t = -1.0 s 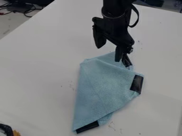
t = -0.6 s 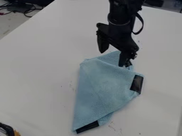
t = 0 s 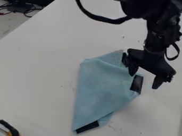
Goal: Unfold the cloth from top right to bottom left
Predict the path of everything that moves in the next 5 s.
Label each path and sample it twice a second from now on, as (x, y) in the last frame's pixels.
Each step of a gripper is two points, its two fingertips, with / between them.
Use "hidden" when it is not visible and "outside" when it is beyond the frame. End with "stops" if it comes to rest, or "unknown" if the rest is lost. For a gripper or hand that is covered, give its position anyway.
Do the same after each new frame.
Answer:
light blue cloth with black tape: (105, 89) (105, 89) (105, 89) (105, 88) (105, 88) (102, 88) (98, 89) (89, 89) (85, 89) stops
black robot gripper: (132, 76)/(154, 89) (136, 83)/(159, 94) (133, 81)/(151, 90) (131, 79)/(144, 85) (135, 80)/(139, 82) (130, 73)/(134, 75) (92, 66)/(97, 67) (62, 61)/(66, 62) (55, 60)/(59, 62) (42, 48)/(57, 56) (38, 37)/(56, 49)

